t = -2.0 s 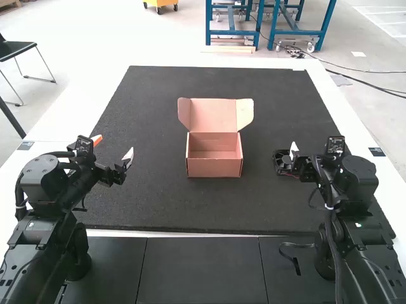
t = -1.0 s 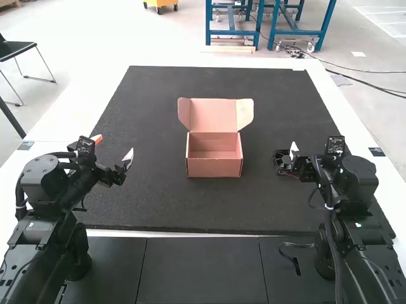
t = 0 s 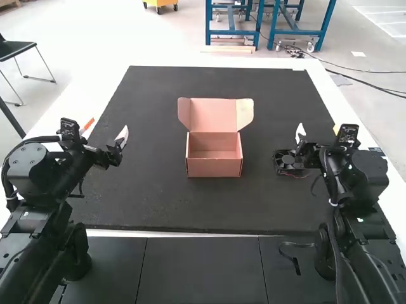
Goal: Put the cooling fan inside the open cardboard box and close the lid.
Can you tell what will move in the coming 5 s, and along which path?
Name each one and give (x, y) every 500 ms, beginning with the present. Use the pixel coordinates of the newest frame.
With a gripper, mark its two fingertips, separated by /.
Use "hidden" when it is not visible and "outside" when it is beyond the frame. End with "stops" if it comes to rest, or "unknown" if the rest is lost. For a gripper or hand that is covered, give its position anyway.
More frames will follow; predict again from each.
robot's left gripper: (96, 125)/(126, 132) (103, 105)/(130, 103) (151, 115)/(175, 120) (139, 125)/(165, 136) (136, 117)/(162, 130) (131, 115)/(158, 127) (131, 115)/(158, 127) (131, 115)/(158, 127) (130, 107)/(158, 119) stops
robot's right gripper: (302, 129)/(334, 130) (302, 98)/(334, 102) (300, 112)/(331, 117) (302, 133)/(331, 136) (309, 152)/(337, 153) (302, 152)/(327, 153) (301, 158)/(325, 159) (301, 156)/(325, 157) (301, 160)/(324, 161) (304, 162)/(316, 162) (304, 165)/(304, 165)

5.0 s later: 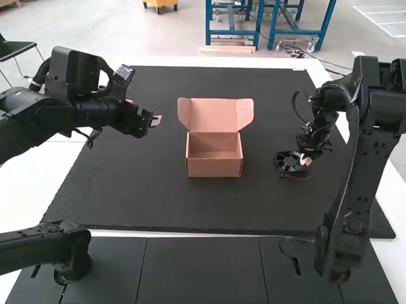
black cooling fan: (291, 163) (287, 155) (277, 146) (253, 153) (227, 156) (213, 148) (211, 141) (211, 137) (213, 140) (214, 148) (215, 155)
robot's left gripper: (130, 107)/(158, 119) (130, 104)/(159, 115) (133, 105)/(161, 114) (133, 120)/(161, 127) (129, 125)/(157, 135) (129, 125)/(156, 136) (128, 123)/(155, 133) (128, 122)/(155, 132) stops
robot's right gripper: (304, 165)/(304, 165) (300, 157)/(300, 157) (297, 151)/(297, 151) (268, 160)/(268, 160) (243, 157)/(243, 157) (226, 151)/(226, 151) (223, 146)/(223, 146) (226, 139)/(226, 139) (227, 143)/(227, 143) (228, 146)/(228, 146) (228, 152)/(229, 152)

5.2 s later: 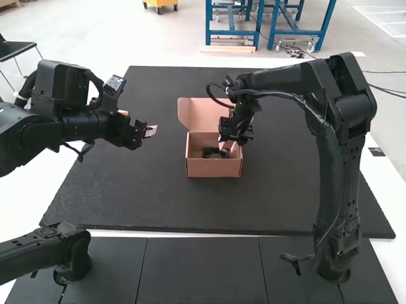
robot's left gripper: (126, 118)/(154, 129) (130, 116)/(157, 126) (141, 105)/(169, 112) (128, 106)/(155, 108) (135, 101)/(160, 104) (139, 102)/(164, 104) (152, 99)/(176, 101) (154, 99)/(178, 102) (160, 100)/(184, 102) stops
robot's right gripper: (223, 148)/(231, 149) (214, 133)/(233, 134) (234, 93)/(252, 89) (251, 103)/(270, 101) (247, 108)/(264, 107) (246, 103)/(263, 102) (245, 104)/(262, 103) (243, 104)/(259, 104) (243, 101)/(258, 101) (245, 104)/(254, 104) (246, 104)/(252, 104)

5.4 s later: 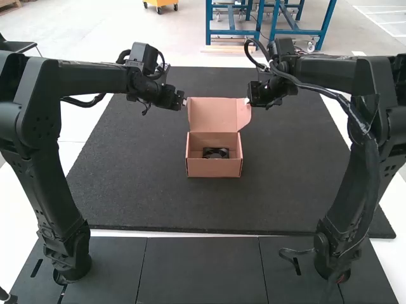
robot's left gripper: (160, 101)/(184, 103) (160, 101)/(184, 104) (162, 98)/(186, 100) (161, 100)/(185, 103) (165, 105)/(189, 108) (167, 110)/(190, 113) (164, 107)/(188, 110) (163, 115)/(187, 118) (165, 117)/(188, 121) stops
robot's right gripper: (247, 104)/(251, 104) (248, 102)/(248, 102) (241, 103)/(241, 103) (236, 106)/(236, 106) (237, 110)/(237, 110) (240, 118)/(240, 118) (241, 126)/(241, 126) (242, 128)/(242, 128) (244, 132)/(244, 132) (246, 136)/(246, 136) (244, 137)/(244, 137)

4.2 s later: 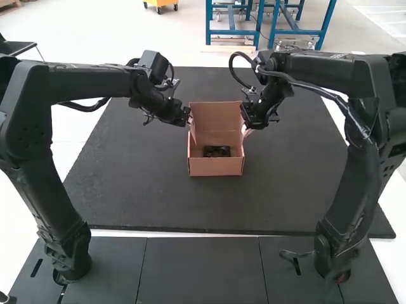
cardboard box with hinged lid: (216, 139) (216, 140) (216, 142) (217, 143) (217, 145) (217, 145) (217, 145) (217, 145) (217, 145) (217, 148) (217, 152)
robot's left gripper: (166, 118)/(190, 123) (164, 120)/(188, 124) (164, 121)/(188, 125) (162, 129)/(185, 134) (162, 129)/(186, 134) (158, 125)/(183, 130) (149, 99)/(175, 103) (163, 97)/(188, 101) (172, 99)/(197, 104) (169, 110)/(193, 116) (168, 126)/(192, 132)
robot's right gripper: (245, 133)/(245, 133) (246, 136)/(246, 136) (244, 137)/(244, 137) (244, 146)/(244, 146) (245, 149)/(245, 149) (235, 150)/(253, 146) (238, 111)/(258, 107) (251, 112)/(272, 107) stops

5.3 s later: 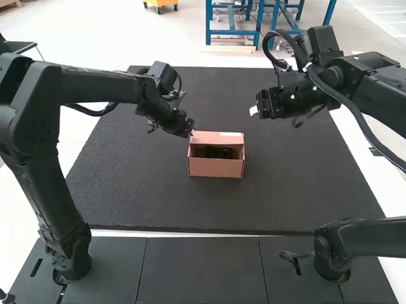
robot's left gripper: (168, 129)/(192, 135) (172, 133)/(195, 139) (171, 141)/(194, 147) (172, 142)/(195, 148) (168, 142)/(192, 149) (156, 108)/(182, 113) (124, 84)/(153, 88) (94, 102)/(123, 104) (105, 119)/(133, 124) (99, 129)/(128, 134) (103, 141)/(131, 147)
robot's right gripper: (254, 113)/(275, 109) (255, 123)/(276, 119) (255, 123)/(276, 119) (255, 123)/(276, 119) (255, 122)/(276, 118) (262, 114)/(286, 111) (296, 82)/(327, 83) (293, 99)/(323, 100) (287, 124)/(316, 123) (295, 129)/(327, 129) (293, 145)/(323, 146)

